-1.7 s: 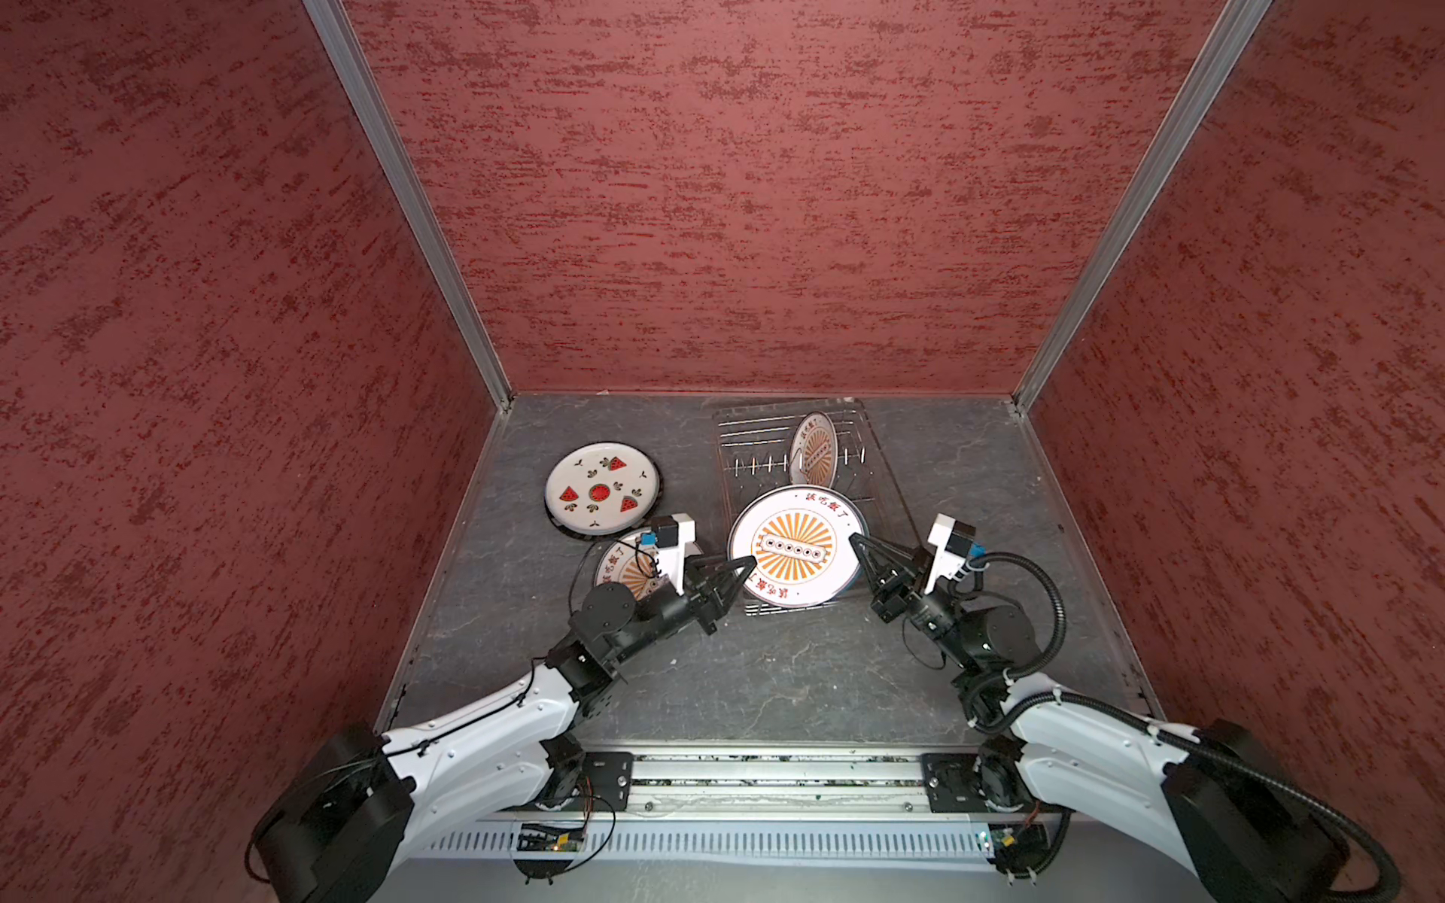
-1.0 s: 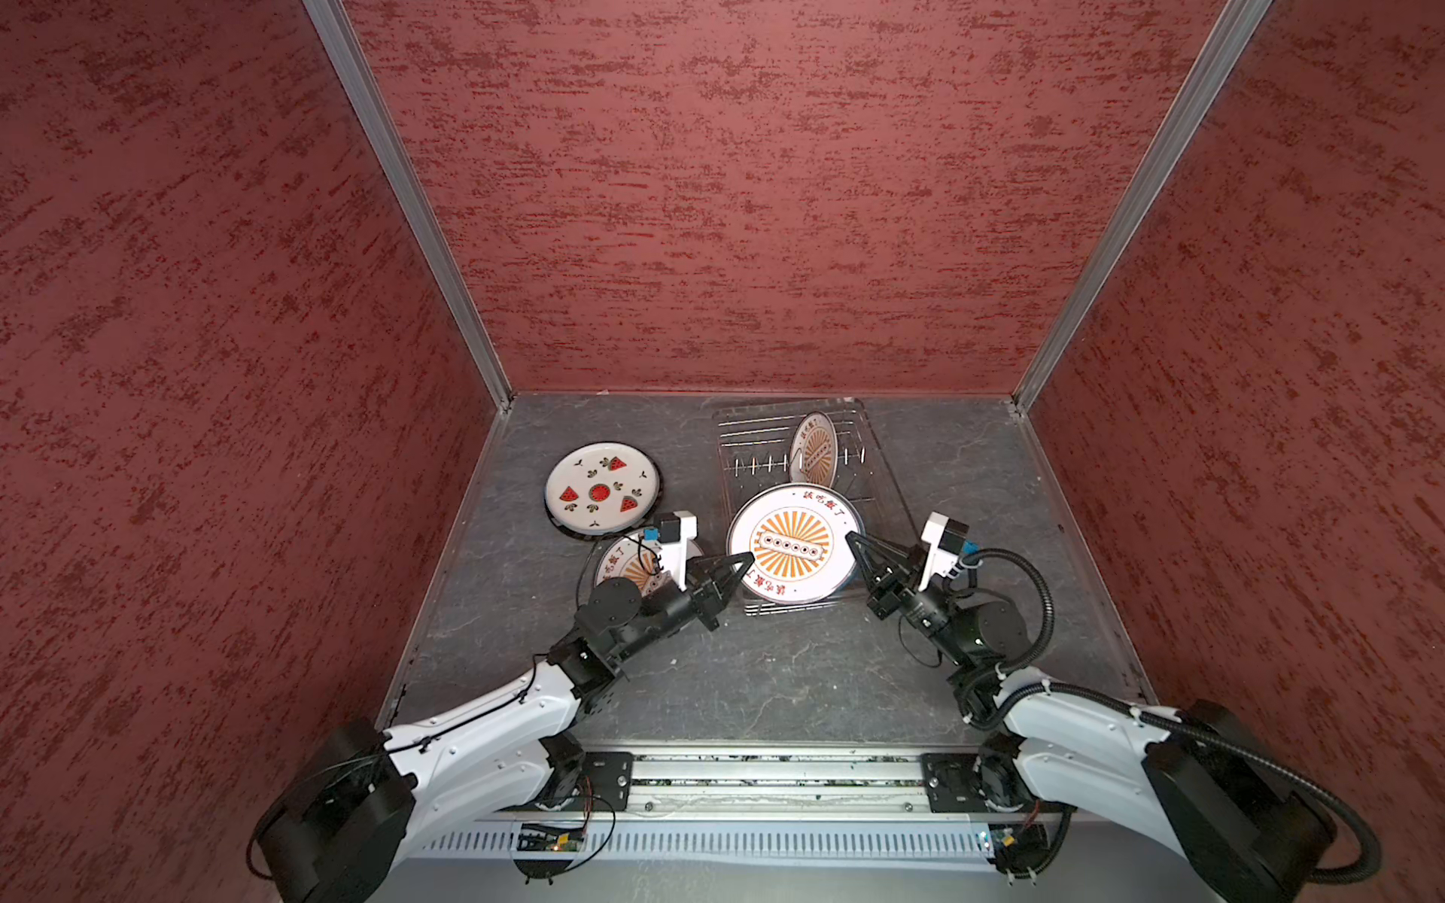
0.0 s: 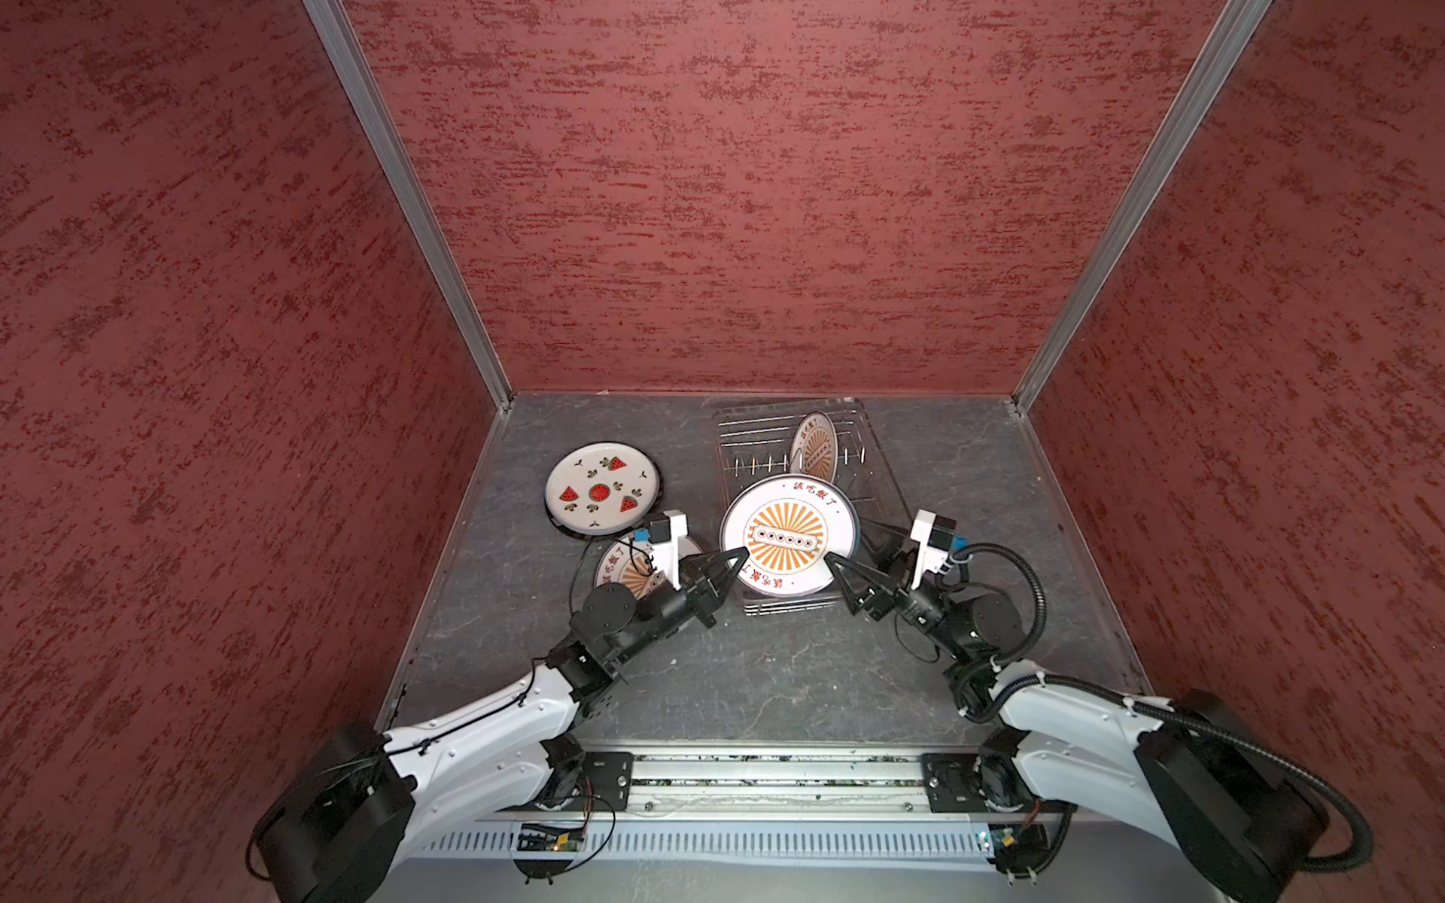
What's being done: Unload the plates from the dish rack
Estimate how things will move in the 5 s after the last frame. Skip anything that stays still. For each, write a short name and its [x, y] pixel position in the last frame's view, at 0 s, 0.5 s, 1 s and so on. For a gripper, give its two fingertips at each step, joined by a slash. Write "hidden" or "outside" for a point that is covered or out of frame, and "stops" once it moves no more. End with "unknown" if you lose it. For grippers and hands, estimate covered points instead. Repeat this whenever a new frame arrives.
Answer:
white plate with orange sunburst: [788, 535] [741, 517] [691, 512] [646, 535] [637, 560] [650, 580] stops
robot's left gripper: [745, 550]/[746, 551] [715, 544]/[717, 544] [657, 539]/[659, 539] [625, 569]/[626, 568] [618, 592]/[620, 589] [630, 609]/[631, 606] [632, 610]/[633, 606] [630, 623]/[637, 596] [621, 624]/[629, 593] stops
robot's right gripper: [828, 553]/[849, 519] [809, 541]/[832, 508] [747, 534]/[781, 503] [708, 539]/[747, 506] [686, 551]/[723, 512] [684, 556]/[722, 517] [689, 549]/[729, 512] stops

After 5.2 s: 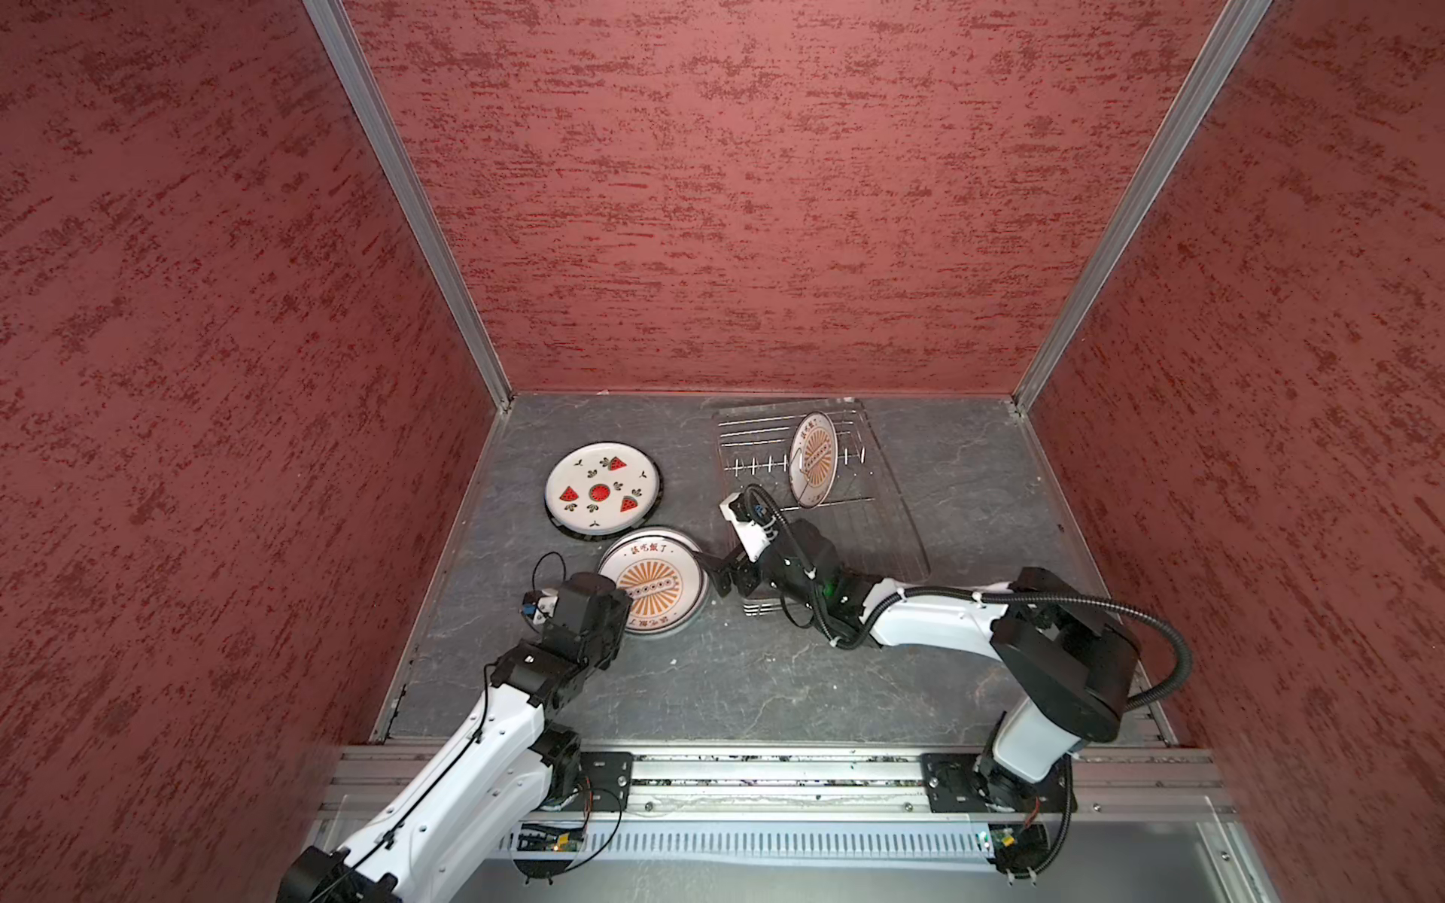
robot's left gripper: [614, 622]/[624, 593] [609, 623]/[618, 596] [606, 607]/[620, 569] [666, 550]/[700, 529] [719, 517]/[755, 522] [742, 512]/[779, 520] [729, 508]/[769, 510] [729, 512]/[769, 514] [729, 512]/[768, 514] [723, 515]/[761, 517] [721, 516]/[756, 526]
robot's right gripper: [694, 553]/[734, 516] [694, 553]/[735, 516] [709, 547]/[750, 510] [770, 493]/[819, 472] [816, 447]/[869, 441] [817, 428]/[850, 426] [829, 432]/[839, 432] [833, 435]/[836, 435] [828, 435]/[830, 435] [834, 418]/[836, 417] [857, 429]/[860, 429]

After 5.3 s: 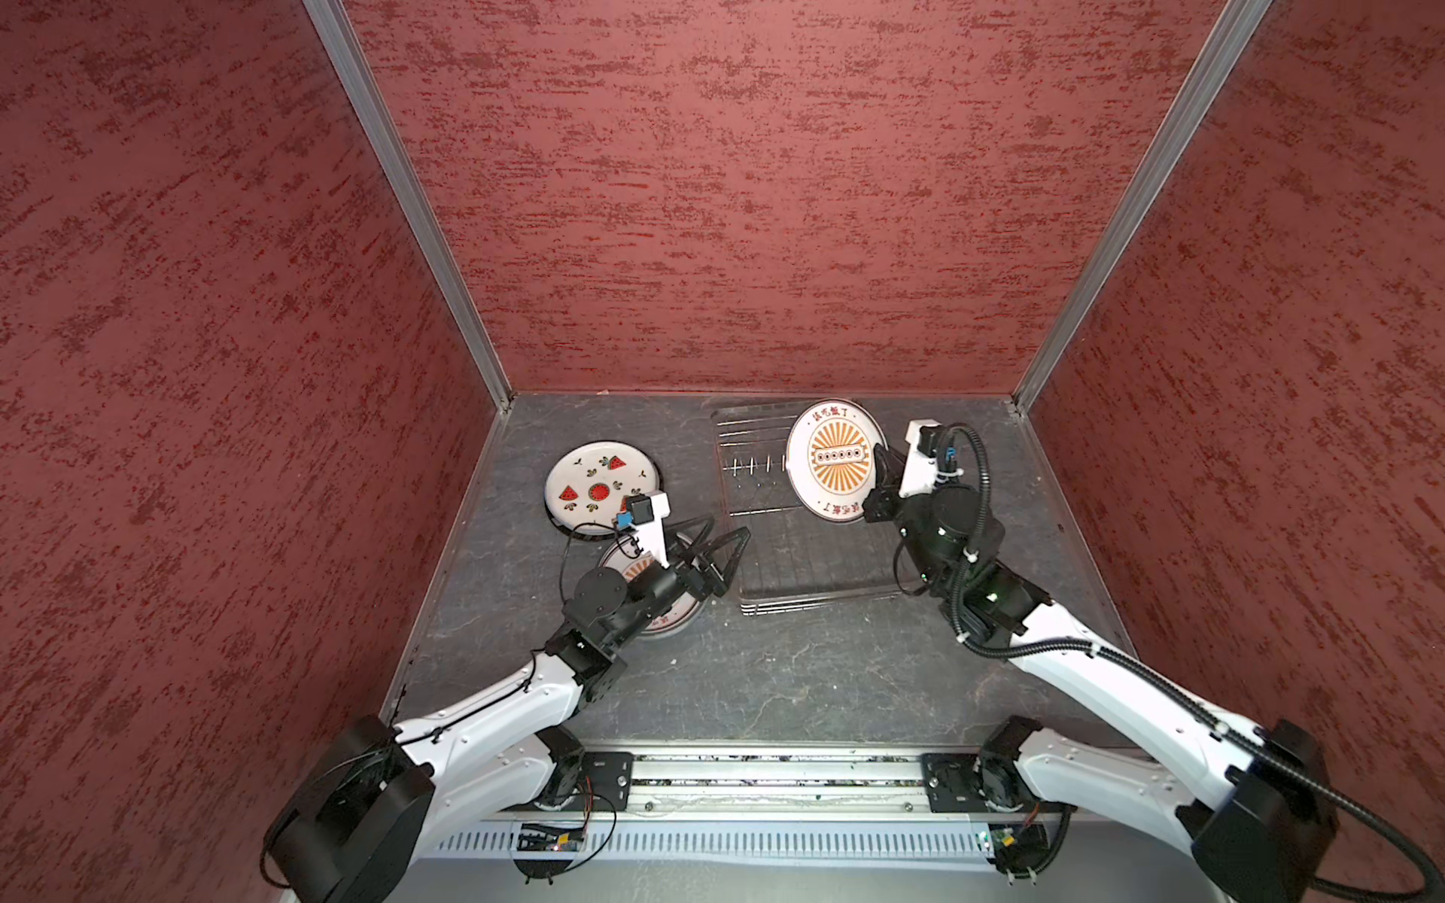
white plate with orange sunburst: [835, 461] [826, 499] [813, 524] [817, 528] [816, 528] [801, 515] [763, 502] [704, 494] [674, 513] [660, 535] [649, 558]
robot's left gripper: [716, 517]/[747, 532] [726, 529]/[754, 548] [753, 537]/[766, 545] [769, 539]/[771, 540] [770, 539]/[771, 540] [756, 533]/[758, 534] [724, 523]/[726, 523] [669, 525]/[671, 524] [642, 543]/[643, 541] [617, 576]/[619, 573] [612, 599]/[613, 597]
robot's right gripper: [875, 447]/[878, 447] [875, 480]/[877, 480] [862, 499]/[863, 498] [864, 506]/[866, 505] [853, 514]/[866, 499] [843, 528]/[868, 497] [837, 536]/[863, 502] [797, 534]/[829, 502] [757, 532]/[799, 498] [728, 548]/[769, 508] [722, 561]/[760, 518]

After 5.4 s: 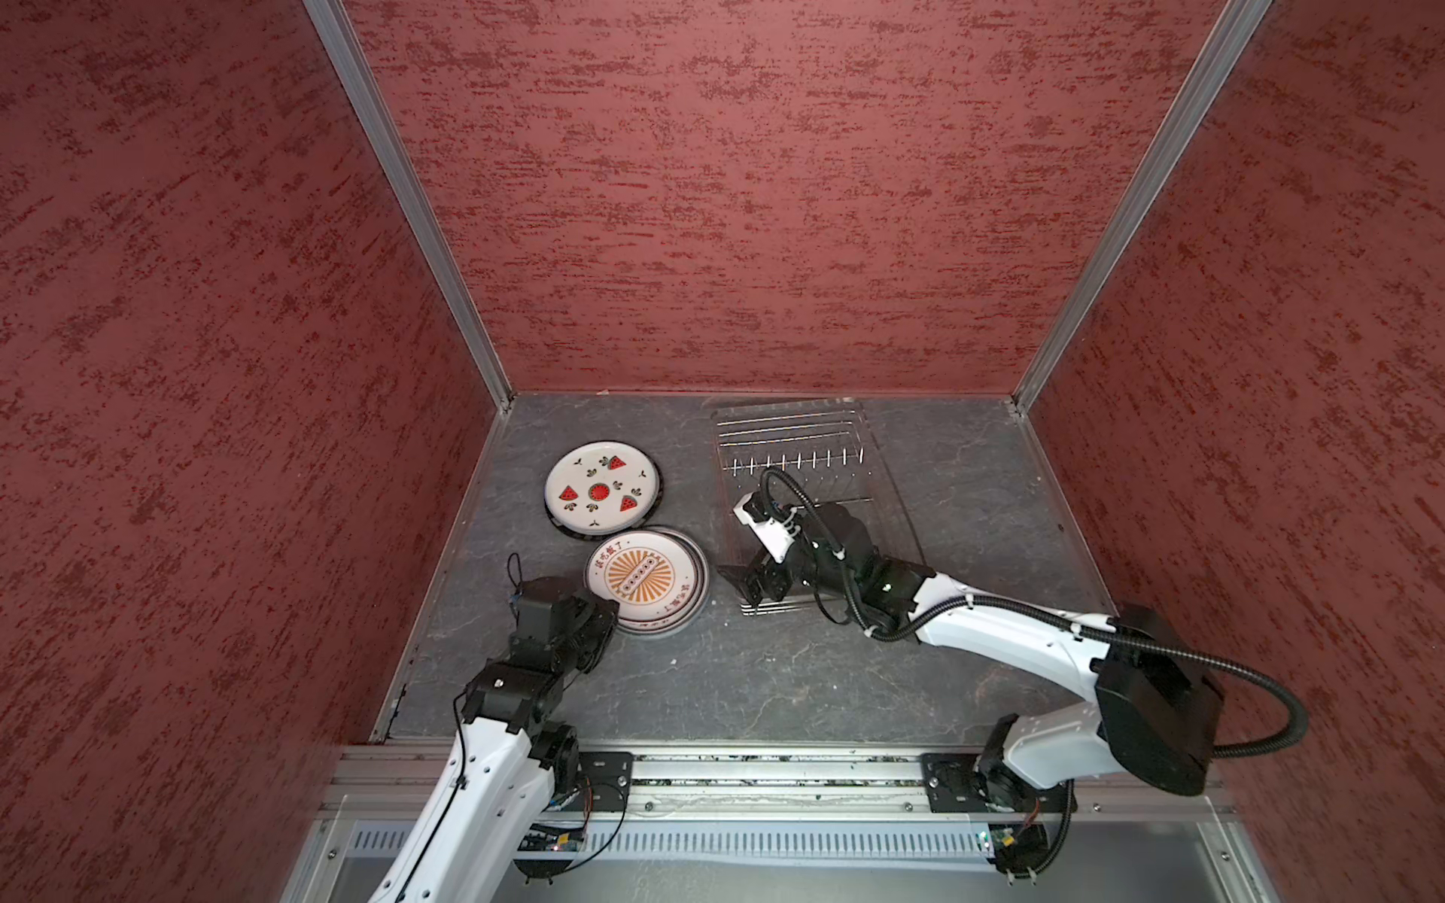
robot's right gripper: [716, 569]/[750, 522] [711, 580]/[741, 531] [711, 581]/[741, 532] [712, 580]/[742, 531] [711, 582]/[741, 535] [711, 581]/[741, 534] [713, 582]/[744, 535] [714, 582]/[745, 536] [716, 584]/[748, 538] [735, 565]/[774, 524] [815, 486]/[865, 473]

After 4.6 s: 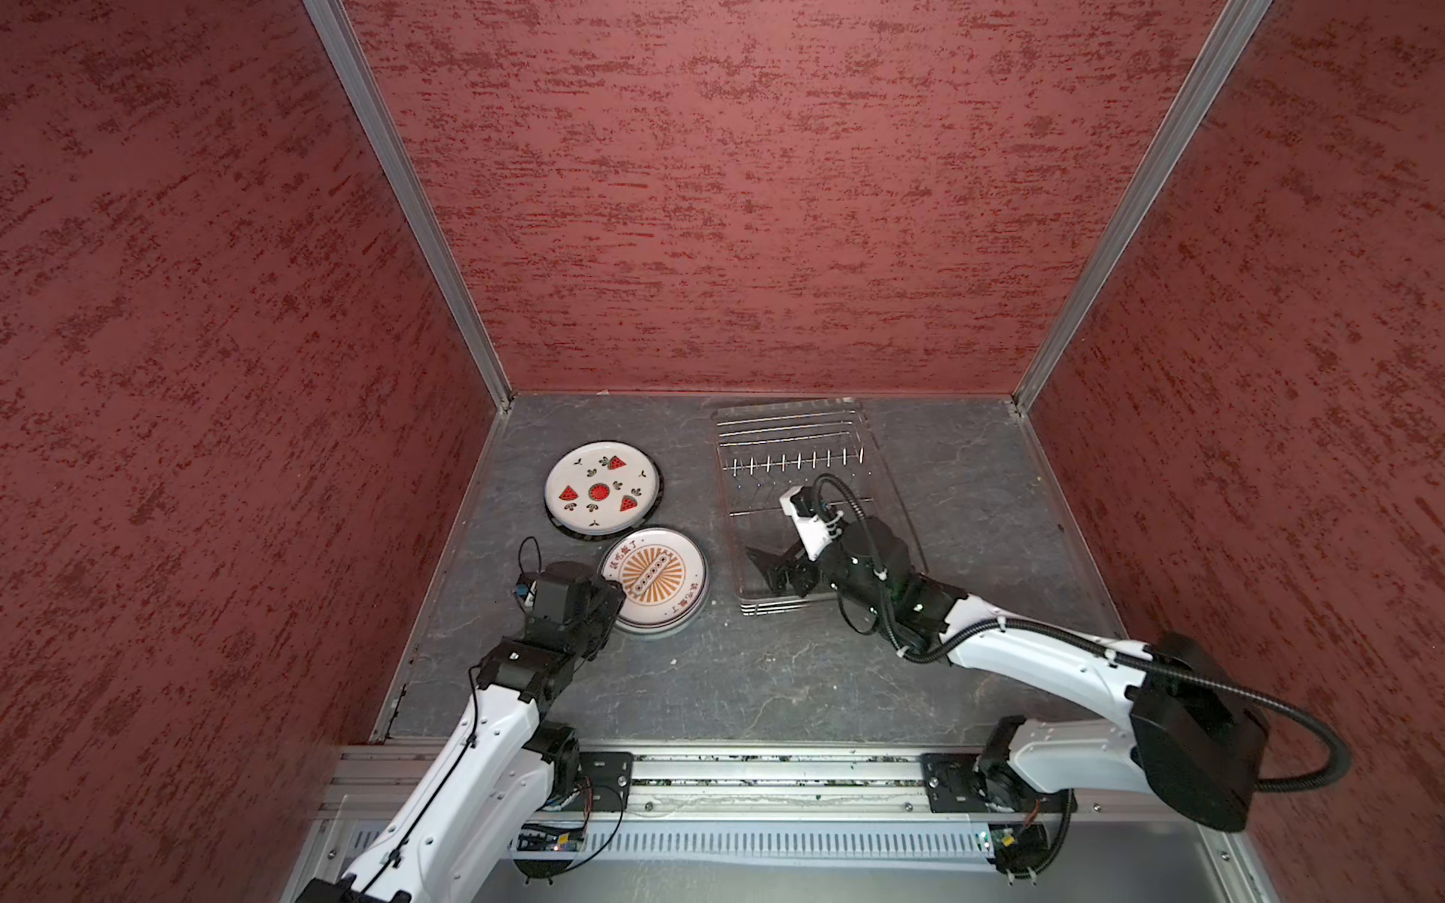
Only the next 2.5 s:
robot's left gripper: [607, 609]/[619, 584] [587, 602]/[606, 564] [535, 545]/[578, 503] [508, 545]/[561, 514] [522, 524]/[576, 502] [552, 509]/[605, 499]
robot's right gripper: [747, 549]/[789, 512] [838, 474]/[889, 469] [935, 449]/[990, 467] [975, 504]/[1030, 526] [958, 503]/[1014, 520] [957, 501]/[1012, 516]

